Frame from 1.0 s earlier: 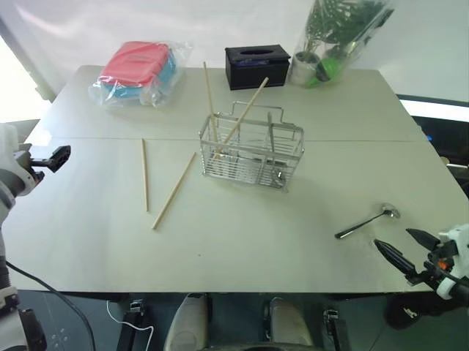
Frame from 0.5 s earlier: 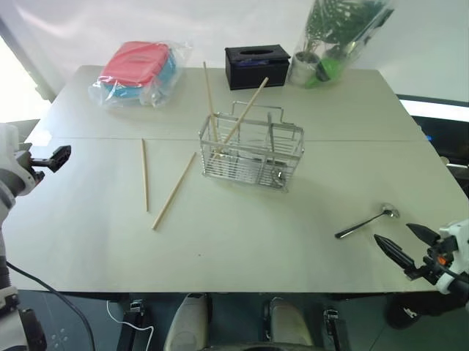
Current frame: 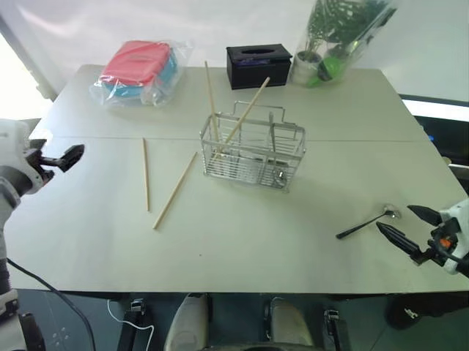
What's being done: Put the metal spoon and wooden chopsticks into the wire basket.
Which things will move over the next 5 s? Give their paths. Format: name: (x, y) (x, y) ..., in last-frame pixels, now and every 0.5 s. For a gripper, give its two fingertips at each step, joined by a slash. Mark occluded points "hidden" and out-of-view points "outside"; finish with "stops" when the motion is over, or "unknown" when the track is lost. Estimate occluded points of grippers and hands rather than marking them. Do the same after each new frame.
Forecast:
metal spoon: (370, 221) (370, 221) (367, 218) (365, 217) (351, 174) (317, 66) (259, 107) (267, 147) stops
wooden chopstick: (145, 175) (140, 177) (140, 177) (140, 177) (140, 177) (140, 177) (140, 177) (140, 177) (140, 177) (135, 172) (131, 167)
left gripper: (84, 146)/(47, 140) (185, 158)/(169, 127) (196, 175)/(184, 140) (201, 184)/(190, 147) (201, 176)/(189, 140) (197, 162)/(184, 127) (197, 157)/(183, 122) (194, 151)/(177, 117) (128, 116)/(95, 111) (126, 126)/(104, 123) (125, 137)/(113, 136)
right gripper: (376, 222)/(407, 206) (371, 209)/(369, 171) (378, 224)/(362, 191) (376, 224)/(364, 207) (351, 184)/(350, 180) (306, 100)/(309, 95) (258, 131)/(260, 127) (264, 97)/(278, 81) (296, 163)/(305, 135) (295, 177)/(304, 149) (293, 191)/(303, 163)

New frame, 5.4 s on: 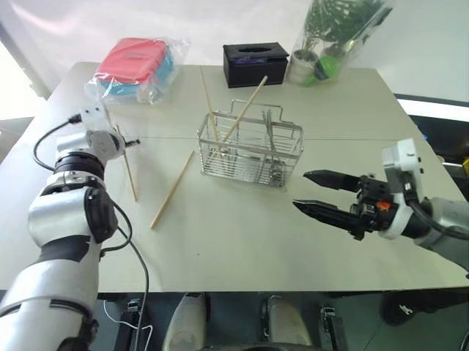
wooden chopstick: (127, 163) (167, 54) (211, 56) (219, 67) (232, 86) (237, 103) stops
wooden chopstick: (173, 189) (178, 188) (179, 188) (179, 188) (179, 188) (179, 188) (179, 188) (179, 188) (172, 184) (187, 141) (209, 72)
left gripper: (124, 146)/(119, 146) (167, 24)/(162, 24) (220, 20)/(215, 18) (229, 32)/(224, 29) (241, 65)/(235, 62) (245, 65)/(221, 57) (197, 101)/(171, 91) (196, 153)/(173, 140) (190, 164)/(182, 159) (199, 114)/(195, 112) (216, 33)/(212, 32)
right gripper: (292, 202)/(303, 175) (294, 198)/(306, 172) (295, 198)/(309, 174) (297, 197)/(311, 174) (300, 193)/(315, 172) (302, 186)/(318, 165) (300, 178)/(315, 159) (295, 191)/(309, 171) stops

